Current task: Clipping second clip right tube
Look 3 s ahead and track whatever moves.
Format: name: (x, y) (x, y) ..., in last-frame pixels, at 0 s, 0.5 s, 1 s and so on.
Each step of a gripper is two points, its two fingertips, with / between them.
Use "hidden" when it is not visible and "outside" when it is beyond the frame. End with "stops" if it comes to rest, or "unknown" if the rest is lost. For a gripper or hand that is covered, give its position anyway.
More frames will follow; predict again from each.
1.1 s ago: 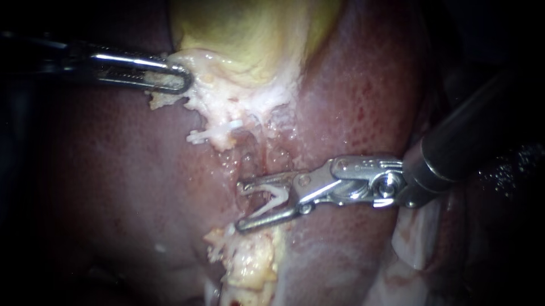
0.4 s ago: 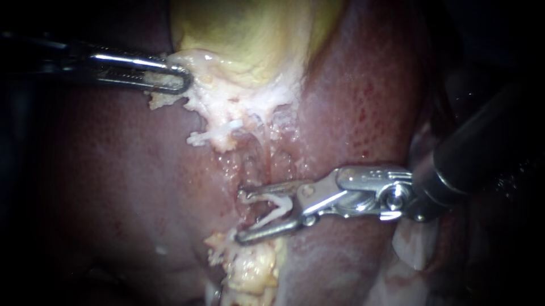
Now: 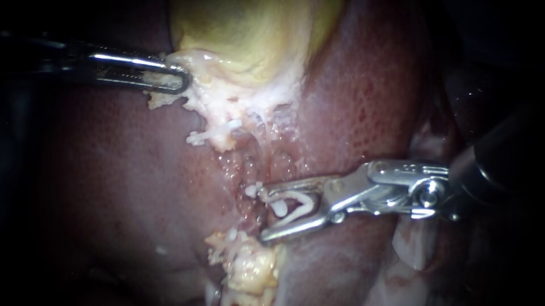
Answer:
white surgical clip: (291, 209) (307, 193) (294, 182) (278, 186) (270, 195) (264, 201) (259, 207)
right gripper: (260, 190)/(261, 238) (278, 174)/(279, 218) (272, 161)/(267, 207) (255, 171)/(248, 211) (246, 179)/(240, 219) (238, 187)/(233, 227) (230, 194)/(227, 234)

